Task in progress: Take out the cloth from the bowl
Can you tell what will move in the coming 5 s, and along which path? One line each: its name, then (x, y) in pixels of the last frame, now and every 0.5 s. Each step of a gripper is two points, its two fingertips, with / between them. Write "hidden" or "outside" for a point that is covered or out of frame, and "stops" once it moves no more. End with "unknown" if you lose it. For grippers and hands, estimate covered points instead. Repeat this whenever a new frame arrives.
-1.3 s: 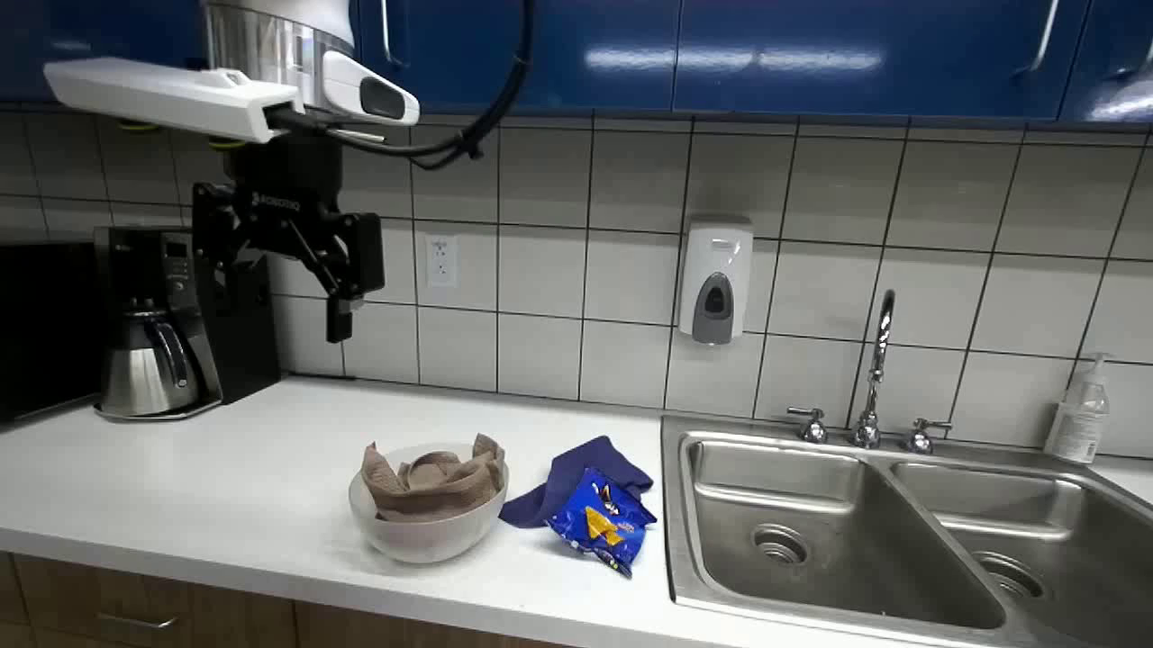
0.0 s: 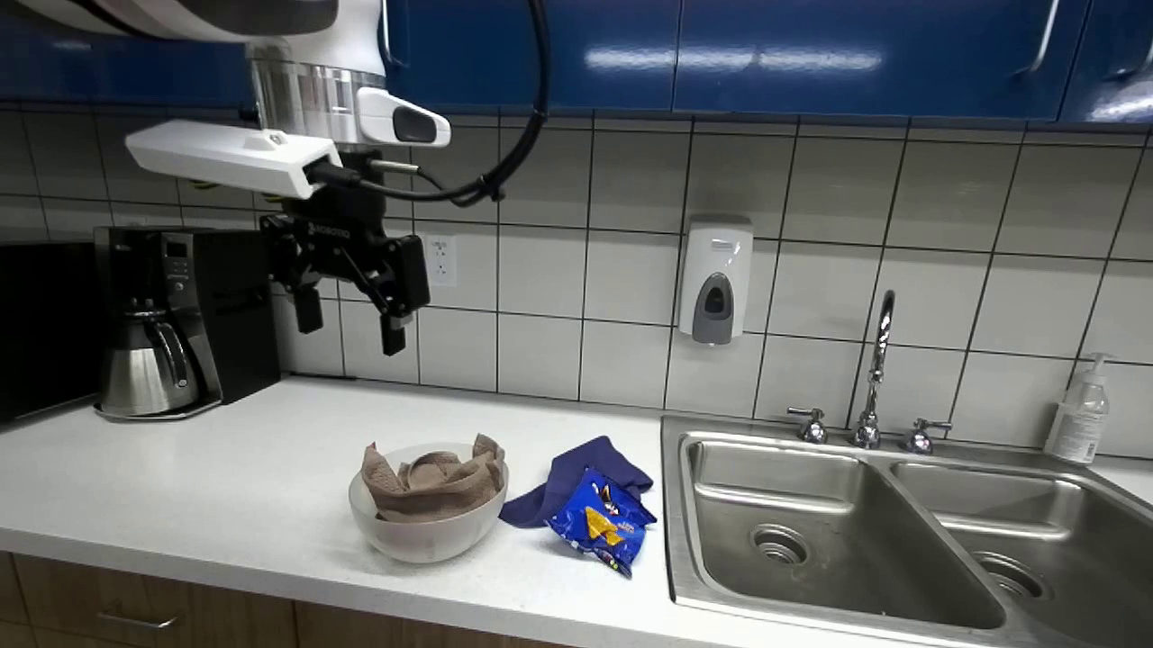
brown cloth: (432, 490) (432, 490) (432, 490) (432, 490) (432, 490) (432, 491) (432, 491) (432, 490) (432, 487) (427, 468) (417, 438)
gripper: (395, 348)/(315, 331) (453, 374)/(386, 355) (477, 400)/(421, 378) (482, 434)/(435, 408) (480, 466)/(439, 439) (471, 486)/(432, 459) (467, 505)/(430, 476) (458, 510)/(435, 489) (447, 494)/(444, 492) (439, 463)/(436, 461) (422, 412)/(420, 410)

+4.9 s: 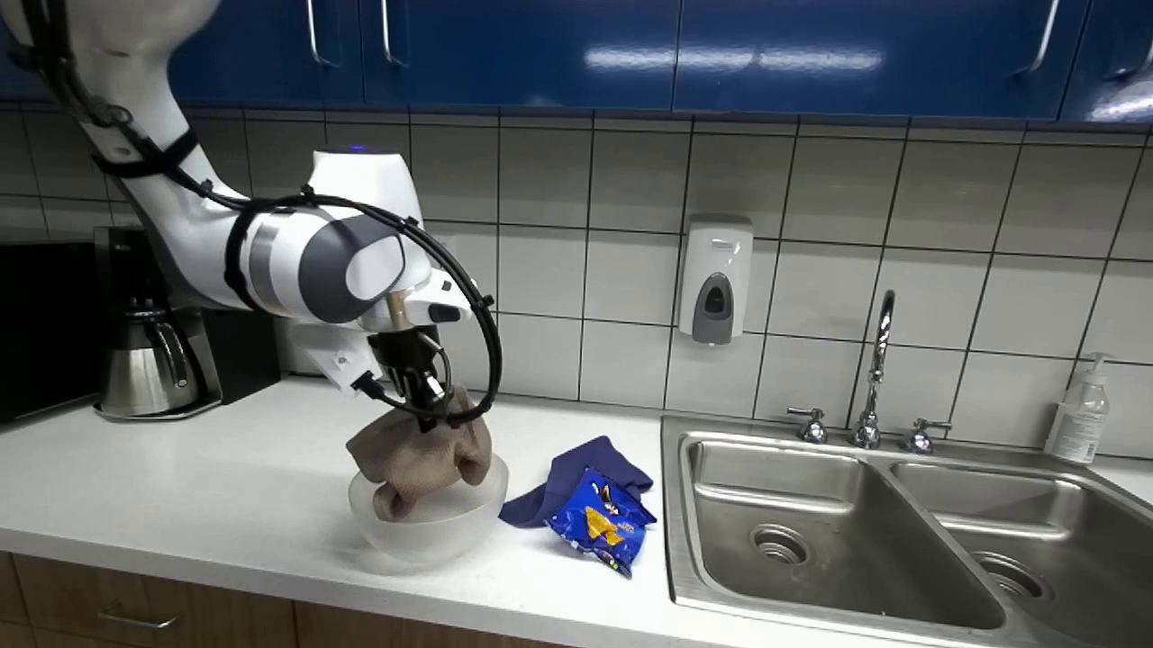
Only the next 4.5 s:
brown cloth: (422, 454) (399, 398) (349, 363) (288, 368) (255, 408) (243, 449) (252, 474) (258, 490) stops
gripper: (429, 428)/(426, 426) (401, 363)/(398, 362) (352, 326)/(349, 324) (288, 330)/(285, 329) (261, 377)/(257, 376) (249, 417)/(246, 416) (261, 432)/(229, 421) (268, 407)/(214, 388) (228, 390)/(171, 366) (204, 394)/(142, 369)

